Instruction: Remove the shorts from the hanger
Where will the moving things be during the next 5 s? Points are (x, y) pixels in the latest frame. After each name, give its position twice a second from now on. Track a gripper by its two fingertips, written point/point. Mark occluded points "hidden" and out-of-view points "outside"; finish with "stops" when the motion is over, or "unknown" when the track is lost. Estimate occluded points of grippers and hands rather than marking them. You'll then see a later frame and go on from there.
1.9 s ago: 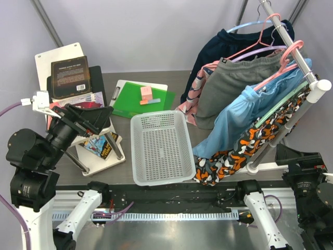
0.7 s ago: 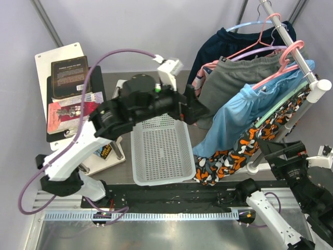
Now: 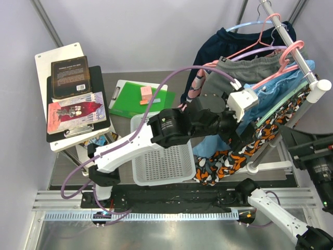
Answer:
orange camouflage shorts: (249, 145) (249, 145) (250, 144) (250, 142) (251, 139) (250, 131) (243, 128) (235, 136) (225, 144) (219, 150) (217, 153)
green hanger: (281, 108) (282, 108) (284, 106) (286, 105) (288, 101) (284, 93) (264, 95) (251, 106) (241, 115) (234, 124) (234, 129)
light blue shorts: (247, 112) (247, 112) (247, 112) (247, 112) (247, 112) (249, 110) (251, 108) (255, 107) (257, 106) stops
robot's left gripper: (239, 119)/(254, 140) (251, 124)/(262, 140) (259, 128)/(264, 135) (260, 129)/(262, 132) (259, 125)/(261, 128) (256, 118)/(259, 121) (233, 122)/(235, 124) (217, 133)/(219, 136) (207, 136)/(209, 138) (200, 145)/(202, 148) (206, 145)/(207, 148)
robot's right gripper: (281, 126)/(286, 138) (284, 126)/(290, 138) (289, 128)/(296, 139) (291, 130)/(300, 140) (292, 130)/(301, 140) (289, 130)/(299, 140) (273, 127)/(285, 134) (246, 123)/(261, 122) (242, 107)/(257, 108) (238, 101)/(253, 101) (235, 106)/(242, 106)

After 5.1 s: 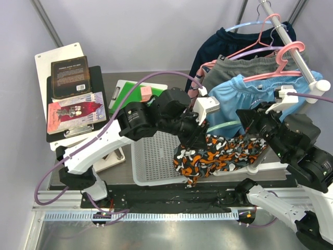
orange camouflage shorts: (216, 153) (216, 147) (215, 144) (210, 141) (202, 136) (193, 132) (182, 130) (185, 132) (185, 127) (167, 107) (161, 101)
green hanger: (234, 130) (232, 126) (232, 124) (233, 122) (232, 118) (231, 114) (233, 109) (218, 102) (234, 101) (279, 97) (268, 89)
robot's left gripper: (207, 145)/(208, 147) (187, 128)/(198, 145) (180, 134)/(189, 146) (181, 130)/(181, 130) (171, 111)/(171, 111) (158, 94)/(158, 94) (148, 90)/(148, 90) (176, 93)/(176, 93) (177, 87)/(177, 87) (151, 56)/(151, 56) (145, 44)/(145, 44)
robot's right gripper: (240, 109)/(241, 109) (248, 105)/(249, 106) (249, 106)/(250, 107) (254, 108)/(255, 108) (257, 108)/(258, 109) (256, 110)/(257, 111) (263, 110)/(263, 111) (242, 97)/(242, 97) (249, 87)/(249, 88) (313, 83)/(312, 84) (297, 78)/(296, 78)

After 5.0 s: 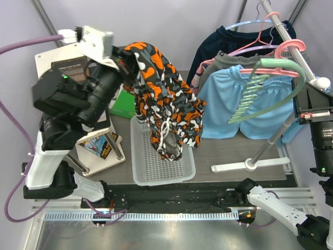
orange camouflage shorts: (162, 102) (145, 101) (151, 113) (164, 126) (160, 127) (161, 135) (165, 140) (163, 144) (159, 142) (159, 146) (158, 145)
green hanger: (268, 89) (267, 89) (264, 89) (260, 89) (259, 90) (257, 91) (255, 92) (245, 98) (251, 101) (247, 102) (244, 102)
robot's left gripper: (145, 44)/(145, 44) (127, 37)/(127, 37) (161, 58)/(161, 58) (153, 77)/(153, 77) (163, 85)/(163, 85) (179, 119)/(179, 119) (188, 137)/(188, 137) (178, 152)/(178, 152) (176, 126)/(176, 126) (163, 151)/(164, 151) (146, 134)/(157, 131)
robot's right gripper: (297, 78)/(296, 78) (294, 78)/(294, 79) (292, 78)/(292, 79) (289, 79)/(288, 80) (287, 79)/(287, 80) (285, 80)/(285, 81) (285, 76)/(285, 76) (274, 82)/(274, 83) (280, 85)/(280, 85) (276, 86)/(276, 87) (273, 87)/(273, 87)

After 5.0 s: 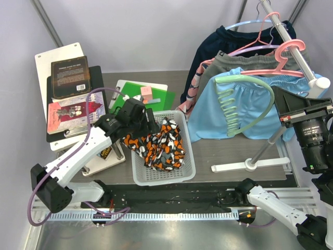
orange camouflage shorts: (158, 145) (158, 145) (160, 145) (161, 146) (172, 152) stops
green hanger: (244, 102) (244, 102) (245, 102) (245, 102) (246, 106) (236, 117) (226, 127) (217, 135) (216, 138) (219, 137) (216, 131)
white plastic basket: (162, 148) (162, 148) (162, 148) (162, 148) (172, 152) stops
robot's left gripper: (147, 133)/(159, 131) (143, 133)/(149, 132) (146, 141)/(150, 141) (148, 144)/(148, 144) (158, 149)/(165, 152) (164, 114)/(179, 120) (158, 76)/(165, 76) (186, 93)/(193, 99) (185, 97)/(194, 108) (199, 122)/(202, 128) (195, 122)/(196, 122)
robot's right gripper: (273, 87)/(273, 87) (273, 86)/(273, 87) (274, 87)/(274, 87) (273, 87)/(274, 87) (274, 90)/(274, 91) (264, 101)/(264, 101) (242, 110)/(242, 110) (233, 113)/(234, 114) (237, 116)/(238, 116) (241, 115)/(242, 115) (240, 113)/(250, 117)

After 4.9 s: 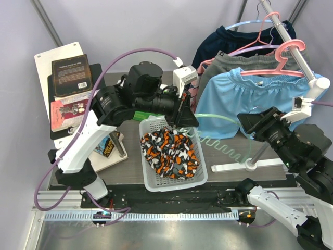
green hanger: (215, 133) (221, 116) (245, 97) (270, 99) (282, 107) (286, 114) (271, 116) (284, 113) (272, 116) (283, 113) (273, 117)
light blue shorts: (255, 104) (255, 104) (255, 104) (255, 104) (255, 104) (255, 104) (255, 104) (255, 104) (260, 106) (263, 104) (263, 103)
thick pink hanger: (278, 67) (278, 67) (278, 67) (278, 67) (277, 67) (279, 67) (277, 67) (278, 67) (282, 67) (284, 66) (284, 63)
robot's left gripper: (198, 122)/(198, 123) (194, 112)/(195, 113) (217, 95)/(218, 95) (236, 98)/(236, 99) (238, 110)/(241, 116) (221, 93)/(230, 104) (222, 71)/(234, 84) (228, 74)/(235, 84) (239, 89)/(241, 91) (245, 94)/(245, 95) (245, 94)/(246, 95)
robot's right gripper: (239, 114)/(247, 117) (290, 104)/(292, 114) outside/(326, 126) outside/(327, 127) outside/(325, 127) (329, 116)/(321, 123) (307, 115)/(309, 119) (319, 122)/(320, 125) (324, 122)/(325, 125) outside/(332, 129) (331, 126)/(331, 129)

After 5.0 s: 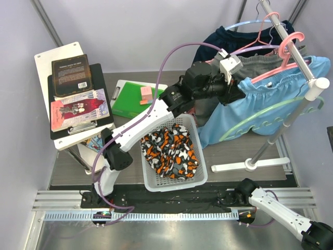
green hanger: (272, 118) (282, 110) (275, 113) (283, 113) (274, 109) (281, 108) (279, 109) (281, 108) (278, 110) (281, 114) (275, 115)
light blue shorts: (263, 103) (254, 100) (231, 98) (194, 99) (181, 121) (183, 128) (185, 130) (188, 129) (192, 128) (201, 122) (203, 121)
thick pink hanger: (284, 63) (272, 59) (245, 53) (201, 55) (192, 85) (194, 95) (200, 95) (207, 95) (212, 95) (228, 92) (228, 92)
robot's left gripper: (245, 94)/(246, 95) (234, 88)/(235, 90) (205, 89)/(206, 90) (164, 97)/(165, 99) (160, 115)/(161, 117) (163, 124)/(164, 126) (168, 124)/(169, 126) (173, 123)/(174, 124) (174, 120)/(176, 122) (160, 114)/(167, 123) (166, 111)/(172, 119)
robot's right gripper: (331, 126)/(330, 129) (329, 125)/(329, 128) (312, 121)/(316, 123) (232, 97)/(243, 96) (198, 85)/(211, 85) (193, 83)/(210, 84) (203, 87)/(219, 86) (198, 90)/(210, 89) (208, 87)/(211, 86) (228, 83)/(231, 83) (227, 84)/(230, 85)

